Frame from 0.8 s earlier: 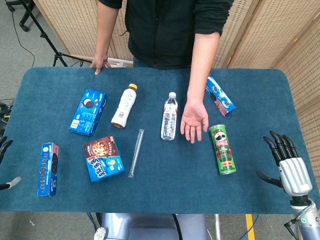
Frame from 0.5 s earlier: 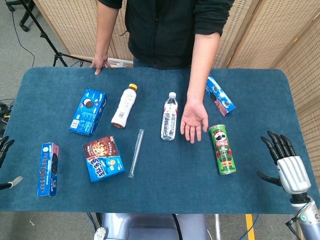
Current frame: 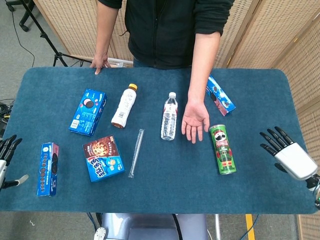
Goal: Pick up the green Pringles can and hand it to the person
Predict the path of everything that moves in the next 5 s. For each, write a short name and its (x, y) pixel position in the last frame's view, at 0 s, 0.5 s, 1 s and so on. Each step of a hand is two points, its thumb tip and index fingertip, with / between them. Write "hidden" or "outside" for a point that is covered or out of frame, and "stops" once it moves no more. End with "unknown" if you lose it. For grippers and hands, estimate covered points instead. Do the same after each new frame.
green Pringles can: (222, 149) (222, 149) (222, 149) (222, 149) (220, 152) (236, 155) (254, 154) (243, 136) (214, 120) (200, 119) (192, 117)
left robot hand: (28, 176)/(22, 139) (30, 173)/(23, 136) (30, 171)/(23, 135) (32, 171)/(25, 135) (34, 171)/(28, 135) (35, 171)/(29, 135) (35, 171)/(30, 135) (34, 173)/(28, 136) (36, 173)/(30, 136) (37, 172)/(32, 136) (38, 172)/(33, 136)
right robot hand: (275, 164)/(261, 145) (246, 160)/(226, 151) (231, 159)/(206, 149) (228, 157)/(203, 149) (226, 159)/(210, 156) (243, 163)/(227, 160) (261, 165)/(243, 157) (249, 150)/(230, 140) (223, 135)/(203, 130) (209, 133)/(192, 132) (202, 132)/(181, 127)

